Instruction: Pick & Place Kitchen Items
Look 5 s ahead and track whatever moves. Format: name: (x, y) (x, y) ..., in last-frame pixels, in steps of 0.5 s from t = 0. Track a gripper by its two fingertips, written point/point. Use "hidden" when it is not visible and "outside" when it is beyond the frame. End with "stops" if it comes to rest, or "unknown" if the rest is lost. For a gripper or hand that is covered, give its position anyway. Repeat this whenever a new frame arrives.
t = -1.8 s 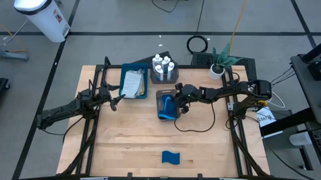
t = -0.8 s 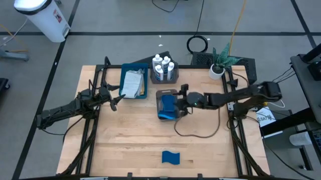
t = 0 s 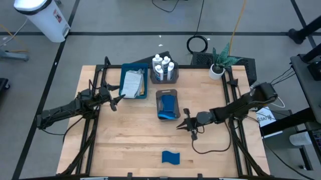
blue wavy sponge: (171, 157) (171, 157) (171, 157) (171, 157) (171, 157) (171, 157) (171, 157) (172, 157) (181, 143) stops
robot's right gripper: (175, 128)/(175, 127) (173, 127)/(173, 127) (172, 121)/(172, 121) (170, 115)/(170, 115) (171, 123)/(171, 123) (176, 143)/(175, 139) (176, 162)/(173, 154) (179, 164)/(177, 158) (187, 147)/(185, 141) (187, 148)/(184, 138) (186, 146)/(184, 138)

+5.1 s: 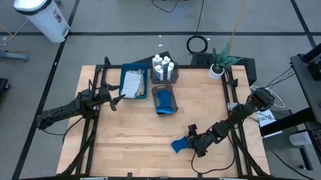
blue wavy sponge: (180, 145) (180, 145) (180, 145) (180, 145) (180, 145) (180, 145) (179, 143) (178, 142) (176, 136) (172, 126) (168, 112)
robot's right gripper: (186, 145)/(184, 138) (186, 143)/(185, 139) (186, 142)/(185, 140) (186, 142)/(185, 140) (185, 143)/(185, 140) (185, 143)/(185, 140) (185, 142)/(185, 141) (184, 141)/(184, 140) (181, 135)/(181, 135) (177, 123)/(177, 123) (174, 109)/(174, 108)

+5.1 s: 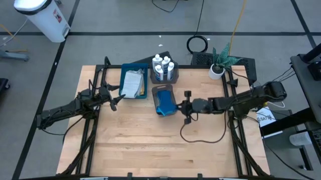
blue wavy sponge: (167, 108) (165, 101) (165, 100) (165, 100) (165, 101) stops
robot's right gripper: (173, 106)/(173, 105) (171, 99)/(171, 99) (170, 98)/(170, 97) (170, 98)/(170, 95) (169, 102)/(170, 96) (171, 106)/(171, 100) (184, 97)/(185, 90) (200, 90)/(203, 83) (207, 89)/(210, 84) (203, 91)/(206, 86) (207, 90)/(210, 85)

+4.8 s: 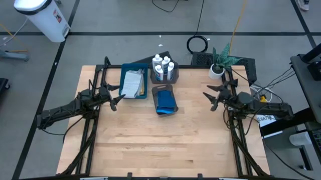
robot's right gripper: (206, 90)/(209, 85) (206, 92)/(209, 86) (203, 101)/(204, 94) stops

